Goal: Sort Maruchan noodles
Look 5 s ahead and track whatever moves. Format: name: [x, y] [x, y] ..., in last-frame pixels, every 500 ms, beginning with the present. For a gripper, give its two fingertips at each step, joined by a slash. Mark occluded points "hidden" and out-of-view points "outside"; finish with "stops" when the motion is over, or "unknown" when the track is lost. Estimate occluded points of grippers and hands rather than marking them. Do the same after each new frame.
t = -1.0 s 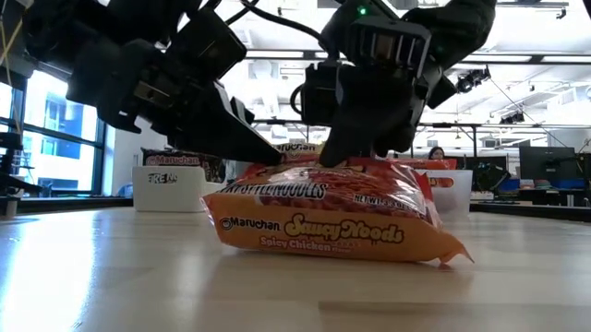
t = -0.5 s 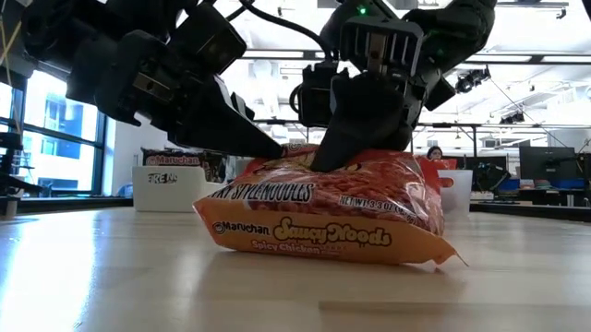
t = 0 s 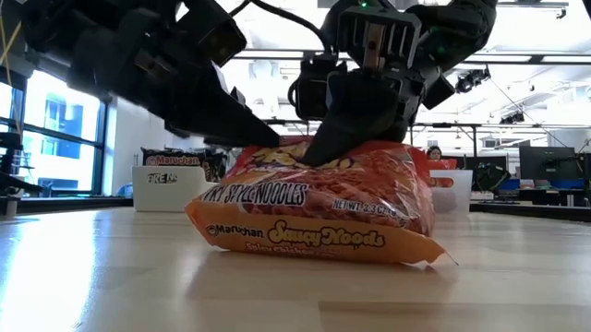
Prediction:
orange-red Maruchan Saucy Noods packet: [318, 201] [312, 192] [320, 161] [362, 114] [405, 97] [411, 124] [417, 151] [421, 169] [422, 175] [423, 180] [424, 183]
robot's left gripper: [283, 145]/[280, 142] [250, 54]/[235, 34] [244, 28]/[222, 1] outside [203, 35]/[181, 9] [204, 50]/[183, 24] [210, 55]/[192, 32] [210, 56]/[193, 32] [211, 56]/[193, 33] [212, 62]/[195, 42] [190, 94]/[189, 94]
robot's right gripper: [308, 171]/[309, 193] [301, 159]/[300, 179] [300, 121]/[298, 142] [358, 90]/[351, 110] [414, 77]/[408, 81] [427, 116]/[423, 114] [422, 148]/[419, 146] [418, 170]/[415, 168] [427, 168]/[422, 161] [417, 154]/[416, 151] [380, 101]/[380, 101]

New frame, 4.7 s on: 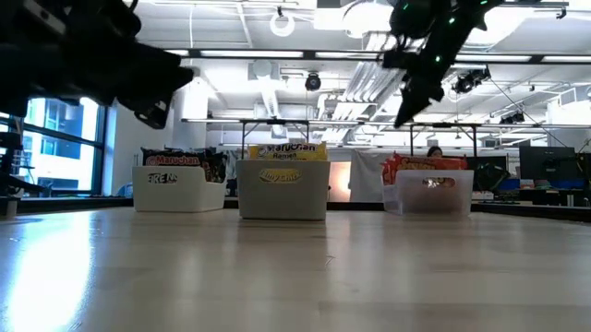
robot's left gripper: [196, 73]/[184, 60] [192, 104]/[192, 104] [191, 96]/[191, 96] [175, 93]/[175, 93] [155, 76]/[155, 76] [157, 78]/[157, 78] [158, 79]/[158, 79] [160, 86]/[160, 86] [162, 94]/[162, 94] stops
robot's right gripper: [398, 131]/[398, 130] [386, 91]/[386, 91] [425, 71]/[425, 71] [456, 65]/[456, 65] [457, 69]/[457, 69] [467, 117]/[467, 117] [463, 42]/[463, 42] [449, 94]/[449, 94] stops

